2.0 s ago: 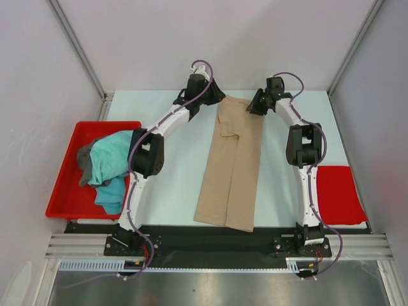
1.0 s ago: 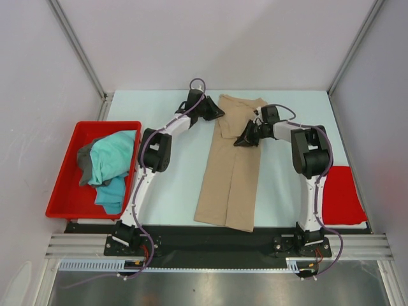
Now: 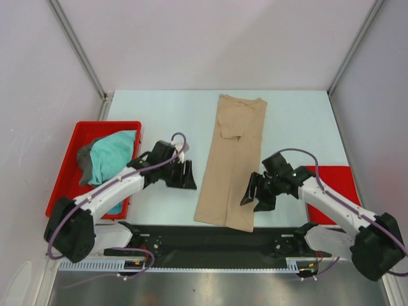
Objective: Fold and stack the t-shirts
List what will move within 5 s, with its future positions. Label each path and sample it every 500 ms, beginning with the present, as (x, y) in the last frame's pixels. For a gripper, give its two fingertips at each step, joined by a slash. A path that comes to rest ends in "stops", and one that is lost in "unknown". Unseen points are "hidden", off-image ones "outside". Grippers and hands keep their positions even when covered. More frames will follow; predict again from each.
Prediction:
tan t-shirt: (233, 164) (233, 164) (233, 164) (233, 164) (234, 157) (235, 149) (237, 142) stops
robot's left gripper: (186, 186)/(196, 187) (186, 204)/(194, 204) (191, 211)/(199, 210) (198, 217)/(199, 217) (205, 199)/(205, 199) (219, 153)/(219, 153) (218, 146)/(218, 146) (219, 144)/(219, 144) (213, 138)/(218, 136) (213, 136)/(218, 135) (214, 132)/(223, 133)
robot's right gripper: (241, 203)/(254, 209) (250, 224)/(260, 230) (247, 223)/(256, 230) (248, 225)/(251, 228) (251, 199)/(251, 199) (259, 157)/(259, 157) (258, 147)/(258, 147) (258, 144)/(258, 144) (259, 142)/(262, 145) (257, 139)/(265, 143) (258, 139)/(268, 145)

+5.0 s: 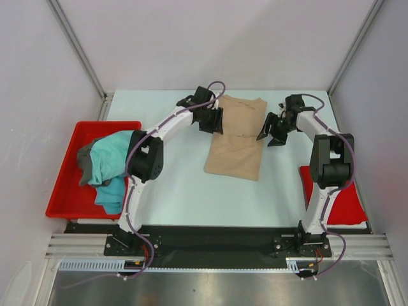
robot's left gripper: (214, 133)/(223, 133) (214, 135)/(222, 136) (220, 135)/(221, 135) (220, 133)/(220, 133) (214, 128)/(214, 128) (211, 127)/(218, 128) (214, 144)/(215, 144) (212, 163)/(212, 163) (210, 168)/(210, 168) (201, 167)/(209, 167) (195, 172)/(206, 170)
robot's right gripper: (258, 139)/(268, 145) (258, 138)/(267, 142) (259, 139)/(264, 141) (261, 139)/(261, 139) (261, 137)/(261, 137) (262, 137)/(263, 137) (247, 139)/(251, 141) (216, 166)/(216, 166) (233, 176)/(233, 176) (262, 178)/(266, 181) (257, 178)/(264, 185)

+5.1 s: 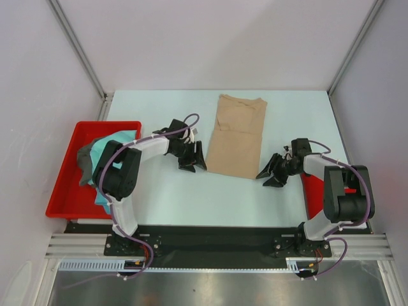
tan t-shirt: (237, 137) (237, 137) (237, 137) (237, 138) (234, 149) (231, 157) (232, 149) (232, 141) (231, 136) (230, 133) (229, 131)
robot's left gripper: (196, 171)/(206, 169) (200, 171)/(208, 167) (203, 170)/(208, 168) (208, 171)/(208, 171) (211, 191)/(211, 191) (208, 200)/(208, 200) (209, 170)/(209, 170) (208, 148)/(208, 148) (205, 134)/(205, 134) (202, 122)/(202, 122) (202, 120)/(202, 120)
robot's right gripper: (257, 177)/(263, 184) (255, 175)/(260, 180) (253, 173)/(257, 178) (256, 177)/(256, 177) (262, 188)/(262, 188) (265, 195)/(265, 195) (261, 161)/(261, 161) (258, 140)/(258, 140) (253, 123)/(253, 123) (248, 112)/(248, 112) (247, 109)/(247, 109)

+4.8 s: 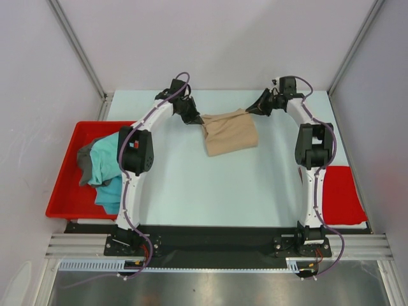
robot's left gripper: (203, 123)/(203, 123) (201, 117)/(201, 117) (202, 115)/(202, 115) (194, 110)/(201, 105) (215, 99)/(217, 98) (211, 115)/(212, 113) (212, 118)/(216, 116) (219, 144)/(220, 144) (213, 133)/(217, 132) (208, 133)/(212, 131) (201, 116)/(205, 113)
robot's right gripper: (247, 111)/(247, 111) (246, 107)/(246, 107) (245, 106)/(245, 106) (244, 99)/(246, 103) (243, 101)/(244, 103) (241, 128)/(241, 128) (241, 122)/(241, 122) (245, 141)/(245, 142) (245, 123)/(245, 123) (242, 120)/(242, 120) (238, 110)/(238, 110)

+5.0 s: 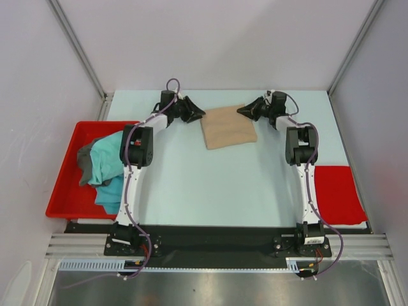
robot's left gripper: (202, 117)/(205, 113) (192, 110)/(200, 106) (242, 126)/(253, 137) (246, 141)/(250, 151) (250, 139)/(251, 145) (247, 139)/(247, 139) (238, 150)/(238, 150) (242, 138)/(245, 143) (228, 126)/(241, 138) (223, 135)/(234, 148) (231, 144)/(239, 159)
robot's right gripper: (238, 111)/(238, 111) (252, 106)/(253, 108) (265, 103)/(273, 110) (286, 118)/(295, 128) (287, 118)/(295, 128) (285, 121)/(293, 131) (274, 137)/(280, 150) (278, 135)/(283, 148) (253, 138)/(259, 147) (251, 133)/(255, 139) (247, 151)/(247, 151)

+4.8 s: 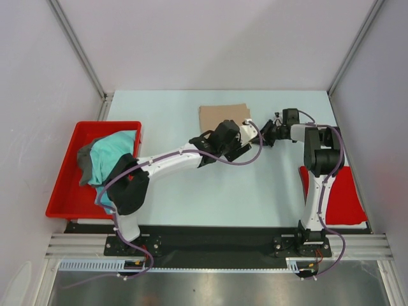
tan t-shirt: (226, 125) (229, 130) (229, 131) (229, 131) (229, 130) (228, 130) (228, 130) (226, 131) (233, 137) (249, 148) (280, 154)
robot's left gripper: (226, 136)/(236, 150) (238, 156)/(242, 173) (243, 153)/(245, 167) (243, 152)/(244, 156) (243, 154)/(243, 154) (239, 148)/(239, 148) (238, 146)/(238, 147) (238, 148)/(238, 149) (233, 151)/(236, 159) (204, 153)/(216, 164) (197, 180)/(206, 191)
robot's right gripper: (250, 141)/(250, 142) (257, 148)/(264, 157) (287, 144)/(292, 155) (286, 143)/(291, 154) (275, 143)/(281, 157) (262, 134)/(268, 149) (245, 133)/(251, 146) (242, 126)/(246, 136) (247, 135)/(247, 135) (270, 139)/(270, 139) (305, 144)/(305, 144)

